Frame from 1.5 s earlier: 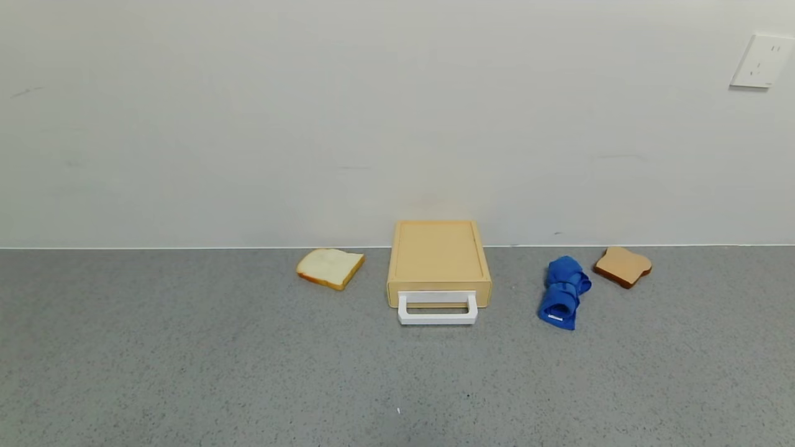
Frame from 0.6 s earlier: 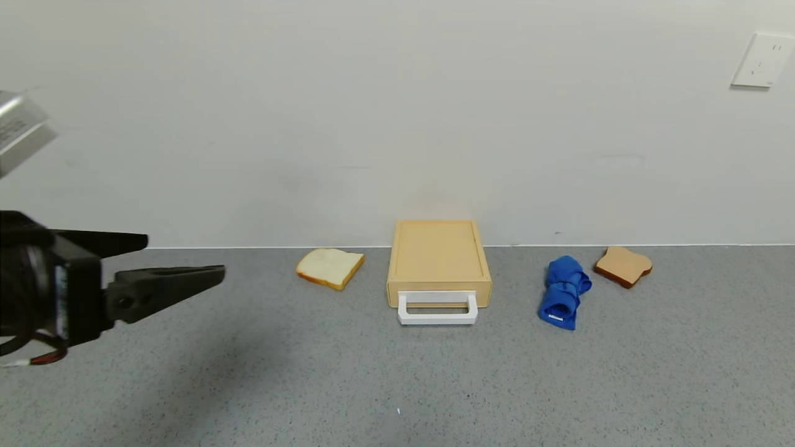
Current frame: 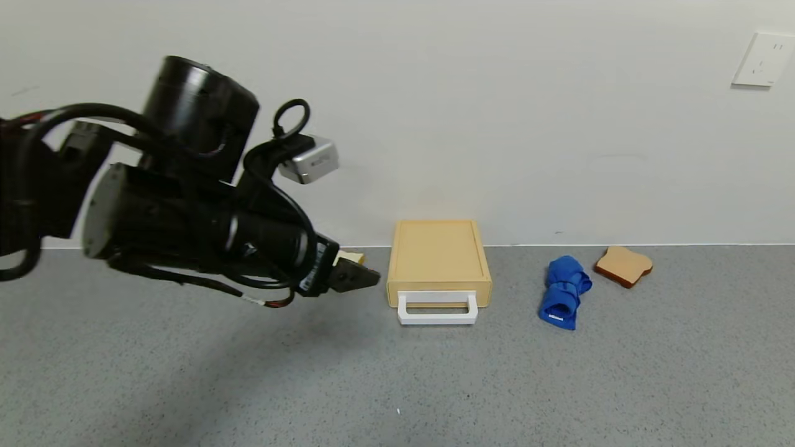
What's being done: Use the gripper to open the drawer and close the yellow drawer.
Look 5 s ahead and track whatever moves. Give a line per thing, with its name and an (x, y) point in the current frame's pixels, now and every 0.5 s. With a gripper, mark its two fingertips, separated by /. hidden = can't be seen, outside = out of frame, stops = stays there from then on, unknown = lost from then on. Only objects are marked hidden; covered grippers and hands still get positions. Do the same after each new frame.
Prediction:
yellow drawer with white handle: (439, 272) (439, 272) (439, 272) (439, 272) (439, 272) (439, 272) (439, 274) (440, 281) (440, 293) (440, 308) (441, 324)
robot's left gripper: (324, 250)/(380, 281) (385, 273)/(440, 296) (393, 297)/(449, 300) (386, 310)/(439, 301) (388, 317)/(440, 309) (391, 316)/(442, 311) (393, 318)/(444, 313) (393, 334)/(445, 331) (388, 350)/(443, 350) (385, 366)/(443, 368) (386, 382)/(447, 386)

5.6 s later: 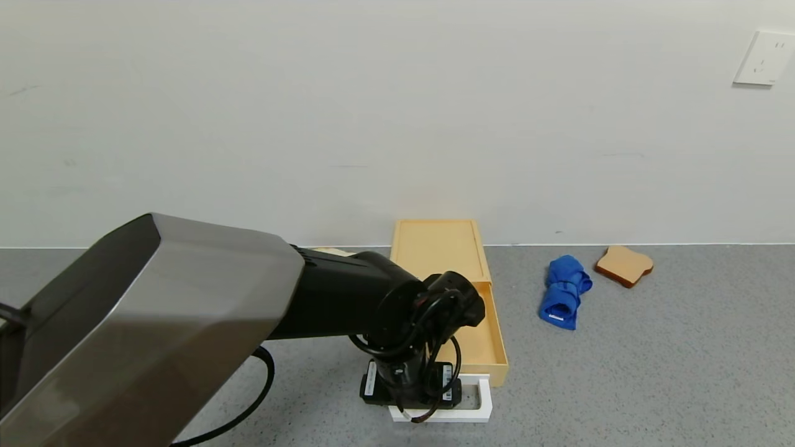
robot's left gripper: (381, 405)/(447, 410) (381, 412)/(448, 417) (380, 395)/(450, 399) (360, 354)/(438, 368) (332, 306)/(402, 329) (331, 261)/(392, 281) (328, 266)/(388, 287) (331, 269)/(393, 289) (349, 300)/(421, 314) (377, 342)/(456, 347) (398, 381)/(472, 389)

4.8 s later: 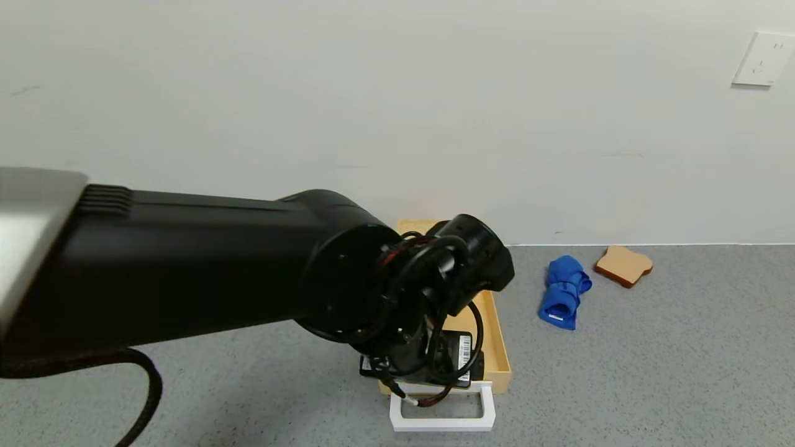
yellow drawer with white handle: (443, 350) (443, 350) (443, 350) (443, 347) (443, 344) (443, 337) (442, 330) (441, 313) (440, 304) (440, 296) (439, 285)
robot's left gripper: (392, 369)/(468, 378) (403, 389)/(475, 395) (410, 398)/(478, 400) (408, 394)/(474, 396) (407, 387)/(471, 387) (408, 373)/(470, 372) (407, 365)/(467, 365) (409, 346)/(467, 346) (412, 328)/(468, 329) (409, 319)/(464, 321) (411, 304)/(464, 307)

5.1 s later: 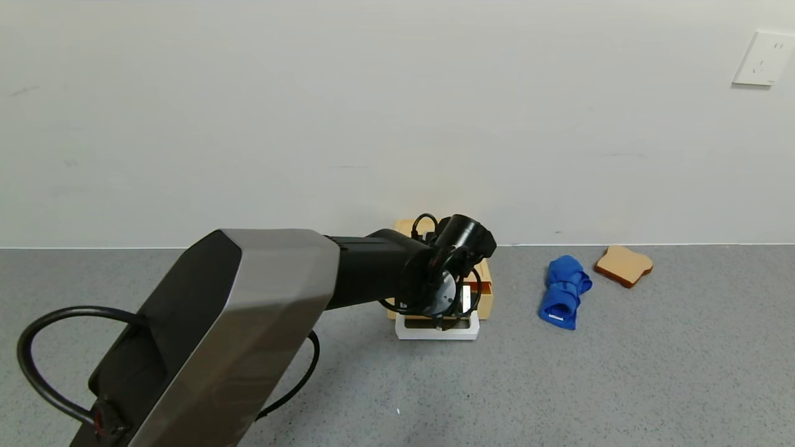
robot's left gripper: (411, 303)/(464, 305) (412, 292)/(464, 295) (414, 285)/(464, 288) (406, 280)/(458, 286) (385, 252)/(445, 261) (328, 218)/(402, 229) (208, 222)/(296, 233) outside/(54, 300) outside outside outside

